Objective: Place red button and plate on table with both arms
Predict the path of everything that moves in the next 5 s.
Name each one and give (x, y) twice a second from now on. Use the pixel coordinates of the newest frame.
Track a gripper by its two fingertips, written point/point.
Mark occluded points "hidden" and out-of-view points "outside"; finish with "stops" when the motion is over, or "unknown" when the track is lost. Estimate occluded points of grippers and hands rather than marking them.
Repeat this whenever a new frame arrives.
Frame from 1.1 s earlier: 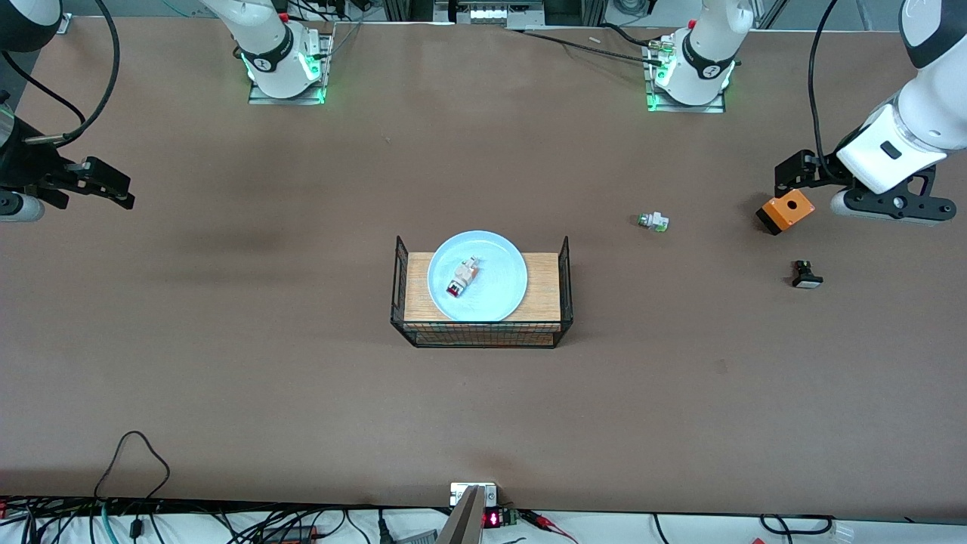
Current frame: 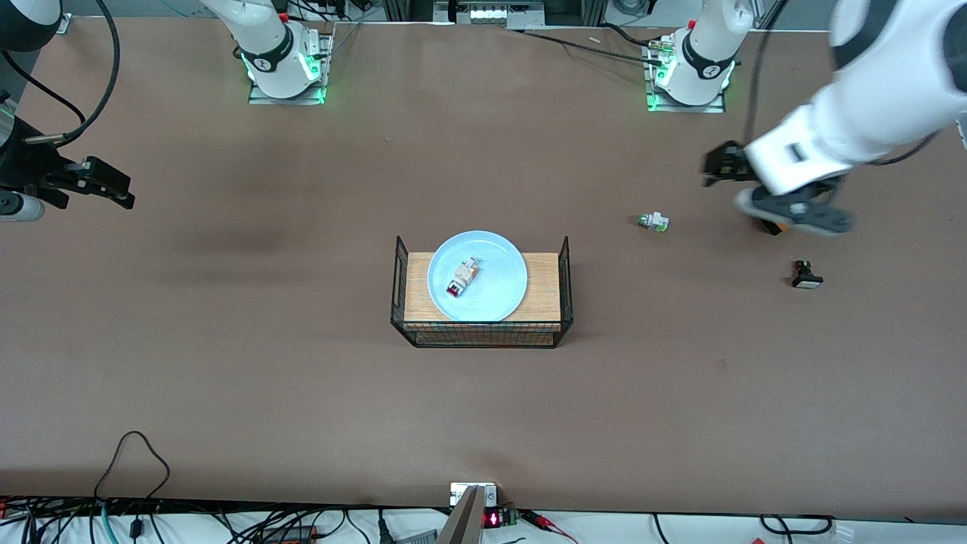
red button with white body: (462, 277) (462, 277) (462, 277) (462, 277) (461, 279) (482, 267) hidden (731, 252) (732, 261) (732, 274) (733, 287)
robot's left gripper: (709, 182)/(764, 198) (530, 207)/(583, 216) (445, 266)/(492, 275) (439, 271)/(484, 284) (447, 270)/(466, 276) (464, 263)/(481, 268) (567, 217)/(587, 220) (702, 248)/(721, 253) (750, 280)/(766, 284) (730, 290)/(744, 294) (723, 288)/(742, 294)
robot's right gripper: (69, 204)/(129, 204) (70, 204)/(130, 205) (69, 205)/(129, 206) (68, 205)/(127, 206) (68, 205)/(127, 206) (71, 205)/(130, 206) (147, 198)/(196, 203) (337, 199)/(378, 220) (420, 225)/(450, 256) (431, 249)/(457, 280) (443, 260)/(456, 275)

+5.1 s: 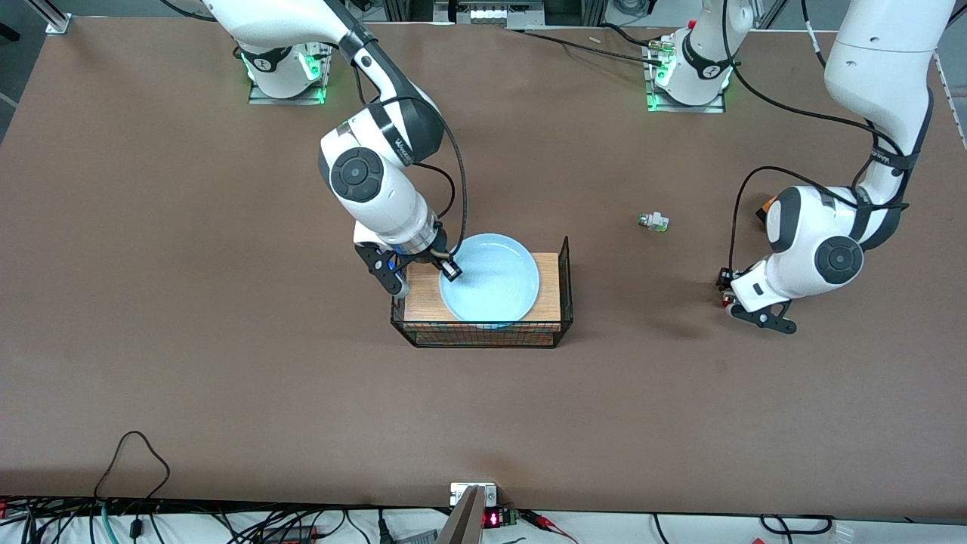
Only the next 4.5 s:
light blue plate: (489, 280) (460, 258) (430, 237) (358, 237) (249, 265) (243, 278) (258, 260) stops
robot's left gripper: (722, 287)/(744, 294) (721, 266)/(766, 280) (733, 238)/(786, 256) (765, 226)/(825, 231) (780, 209)/(835, 211) (780, 204)/(837, 210) stops
robot's right gripper: (445, 262)/(455, 274) (451, 262)/(455, 265) (433, 218)/(434, 218) (282, 229)/(283, 229) (186, 262)/(188, 263) (195, 282)/(197, 282) (213, 264)/(214, 264) (197, 269)/(216, 268) (129, 258)/(177, 254) (113, 243)/(168, 239)

